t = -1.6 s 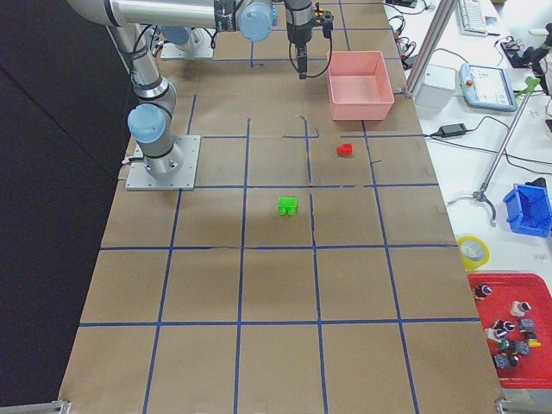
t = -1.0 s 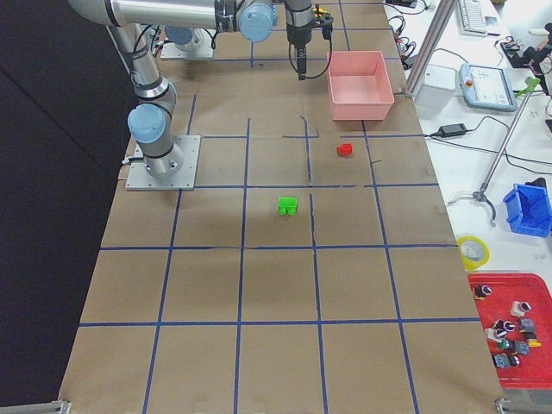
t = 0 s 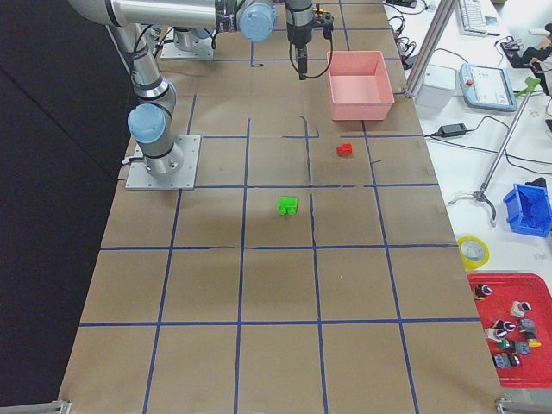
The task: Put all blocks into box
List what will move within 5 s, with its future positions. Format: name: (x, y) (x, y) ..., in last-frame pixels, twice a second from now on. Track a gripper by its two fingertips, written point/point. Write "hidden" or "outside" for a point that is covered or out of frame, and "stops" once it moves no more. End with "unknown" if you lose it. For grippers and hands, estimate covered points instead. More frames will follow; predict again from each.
green block: (287, 205) (287, 205) (287, 205) (287, 205) (287, 205) (287, 205) (287, 205) (288, 206) (288, 206) (292, 195) (299, 178)
robot's left gripper: outside outside outside outside outside (286, 10)/(270, 11) (283, 15)/(267, 16) (281, 16)/(265, 17) (279, 18)/(266, 19) (277, 19)/(271, 19) (282, 7)/(276, 8)
robot's right gripper: (301, 62)/(302, 80) (302, 63)/(304, 80) (304, 78)/(308, 96) (295, 130)/(297, 152) (289, 157)/(287, 180) (294, 182)/(291, 203) (290, 192)/(287, 212) (289, 197)/(285, 218) (286, 199)/(283, 218) (285, 202)/(283, 216) (287, 193)/(284, 208)

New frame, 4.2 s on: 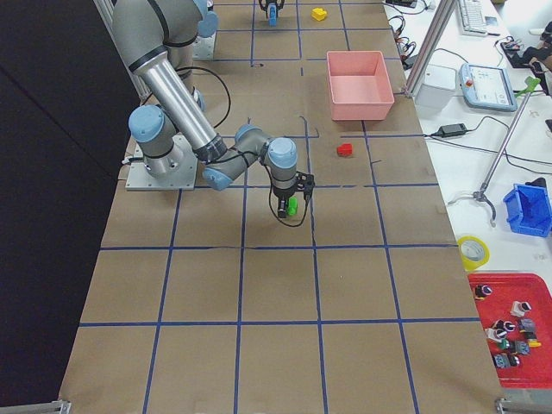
green block: (288, 206) (295, 188) (302, 171) (317, 132) (342, 84) (360, 68) (365, 80) (368, 88) stops
robot's left gripper: (278, 19)/(267, 19) (278, 16)/(273, 17) outside/(280, 2) outside outside outside (357, 6)/(358, 9) (360, 26)/(361, 29) (360, 47)/(362, 51) (362, 61)/(364, 66) (366, 44)/(371, 55)
robot's right gripper: (285, 200)/(283, 217) (285, 202)/(283, 216) (290, 183)/(289, 197) (312, 126)/(312, 140) (343, 76)/(345, 89) (354, 55)/(356, 68) (363, 49)/(366, 63) (367, 48)/(371, 67) (368, 71)/(374, 90) (359, 106)/(366, 124) (348, 127)/(353, 144)

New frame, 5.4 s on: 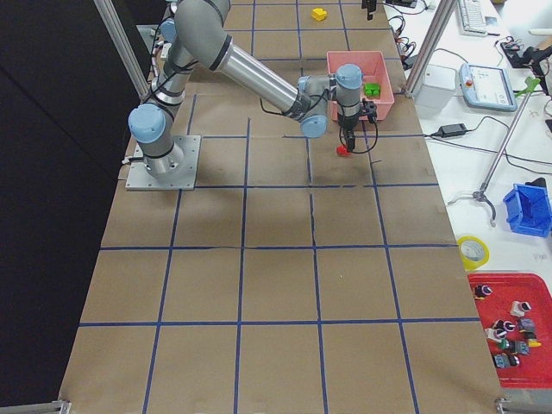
red block: (344, 149) (344, 149) (344, 138) (344, 126) (343, 114) (363, 82) (385, 48) (381, 68) (377, 87) (376, 96) (376, 99)
robot's left gripper: (364, 14)/(370, 24) outside outside outside outside (326, 5)/(314, 9) (326, 10)/(314, 15) (324, 15)/(313, 19) (322, 16)/(314, 19) (325, 8)/(317, 12) outside
robot's right gripper: (346, 135)/(350, 151) (345, 138)/(347, 155) (343, 143)/(345, 156) (343, 147)/(345, 153) (342, 120)/(343, 126) (358, 69)/(359, 76) (383, 49)/(384, 56) (380, 45)/(384, 61) (376, 44)/(381, 62) (361, 49)/(367, 66) (322, 42)/(327, 57)

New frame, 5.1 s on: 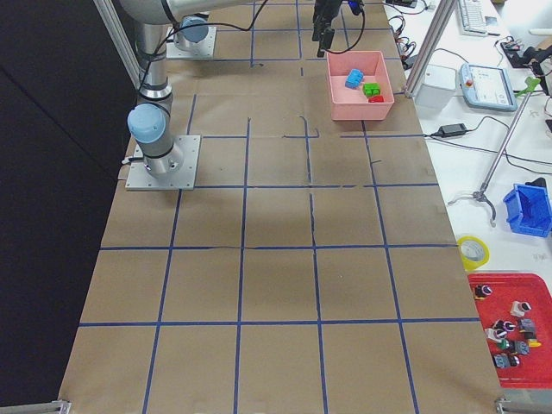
yellow block: hidden hidden (357, 14) (361, 37) (364, 59) (368, 80) stops
robot's left gripper: outside outside (356, 19)/(358, 25) (360, 58)/(363, 65) (359, 64)/(364, 73) (355, 31)/(359, 42) outside/(334, 8) outside outside stops
robot's right gripper: (318, 43)/(322, 58) (298, 57)/(302, 73) (294, 50)/(298, 67) (293, 48)/(297, 65) (296, 51)/(299, 68) stops

